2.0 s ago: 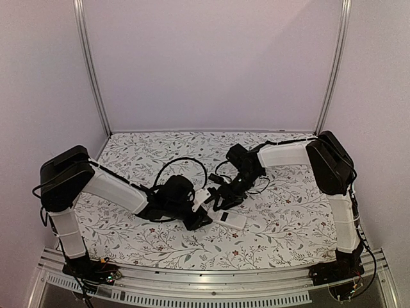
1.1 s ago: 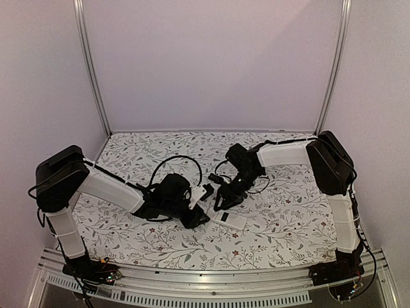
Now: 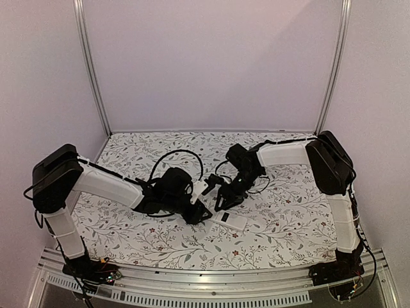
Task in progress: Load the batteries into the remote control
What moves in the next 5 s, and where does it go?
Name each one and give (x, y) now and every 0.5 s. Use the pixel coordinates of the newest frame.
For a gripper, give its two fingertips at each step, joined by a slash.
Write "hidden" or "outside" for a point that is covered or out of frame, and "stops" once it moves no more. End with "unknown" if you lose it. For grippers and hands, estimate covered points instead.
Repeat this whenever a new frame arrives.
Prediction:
robot's left gripper: (203, 207)/(211, 215) (205, 201)/(213, 207) (204, 206)/(212, 211) (205, 208)/(212, 212) (208, 209)/(213, 213) (211, 210)/(214, 213) (211, 211)/(214, 213) (210, 212)/(215, 214) (201, 222)/(210, 227) (195, 223)/(204, 226) (204, 220)/(210, 221)
robot's right gripper: (217, 210)/(222, 210) (233, 196)/(241, 195) (247, 219)/(256, 220) (242, 223)/(249, 224) (243, 224)/(248, 225) (244, 224)/(247, 225) (244, 224)/(248, 225) (245, 222)/(249, 223) (240, 207)/(248, 208) (240, 207)/(249, 208) (239, 211)/(246, 211)

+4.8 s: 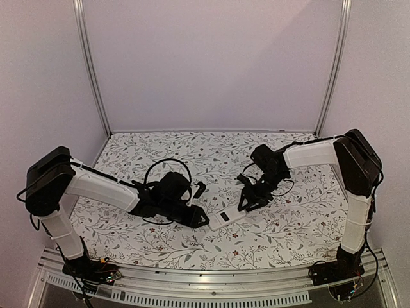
white and red remote control: (226, 217) (226, 217) (227, 217) (227, 217) (227, 217) (227, 217) (227, 217) (227, 217) (227, 215) (231, 199) (233, 191)
robot's left gripper: (201, 220)/(208, 222) (205, 221)/(210, 222) (207, 222)/(211, 222) (208, 222)/(211, 222) (209, 221)/(211, 221) (205, 217)/(214, 220) (216, 197)/(228, 209) (224, 209)/(233, 225) (224, 213)/(230, 223) (228, 192)/(236, 201) (229, 188)/(237, 198)
robot's right gripper: (240, 209)/(247, 210) (240, 213)/(246, 214) (241, 215)/(246, 215) (242, 216)/(246, 216) (243, 217)/(247, 217) (246, 212)/(254, 214) (252, 199)/(264, 202) (262, 190)/(272, 195) (263, 190)/(273, 195) (260, 184)/(267, 190) (249, 182)/(255, 187)

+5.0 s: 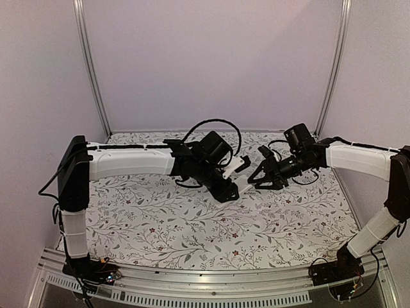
white and red remote control: (233, 191) (233, 189) (233, 187) (237, 179) (238, 183) hidden hidden hidden hidden hidden (211, 207)
robot's left gripper: (229, 188)/(237, 198) (229, 188)/(237, 198) (225, 183)/(237, 197) (188, 156)/(208, 167) (163, 166)/(183, 170) (161, 167)/(182, 171) (161, 167)/(181, 170) (160, 170)/(181, 173) (158, 169)/(178, 173) (156, 170)/(176, 172) (157, 163)/(178, 164)
robot's right gripper: (249, 182)/(255, 187) (246, 185)/(249, 188) (246, 183)/(247, 185) (249, 172)/(252, 173) (241, 175)/(244, 173) (235, 187)/(237, 184) (228, 201)/(230, 197) (228, 213)/(229, 208) (227, 221)/(232, 207) (227, 235)/(238, 210) (248, 205)/(271, 189)

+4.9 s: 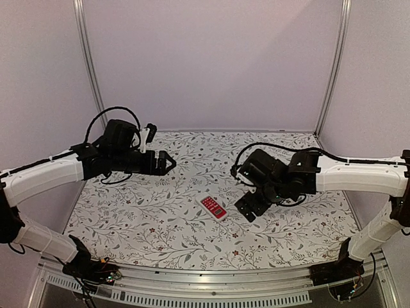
robot's left gripper: (154, 163)/(175, 164) (182, 166)/(203, 171) (194, 178)/(214, 188) (194, 182)/(213, 192) (186, 191)/(204, 202) (186, 200)/(205, 210) (187, 202)/(207, 211) (184, 204)/(204, 212) (184, 204)/(205, 215) (180, 188)/(201, 197) (142, 167)/(164, 166)
robot's right gripper: (240, 211)/(261, 190) (227, 216)/(248, 208) (199, 223)/(220, 220) (192, 226)/(213, 224) (205, 215)/(226, 216) (208, 208)/(228, 209) (207, 207)/(226, 209) (207, 204)/(226, 207) (205, 200)/(224, 204) (227, 176)/(245, 180) (273, 180)/(291, 184)

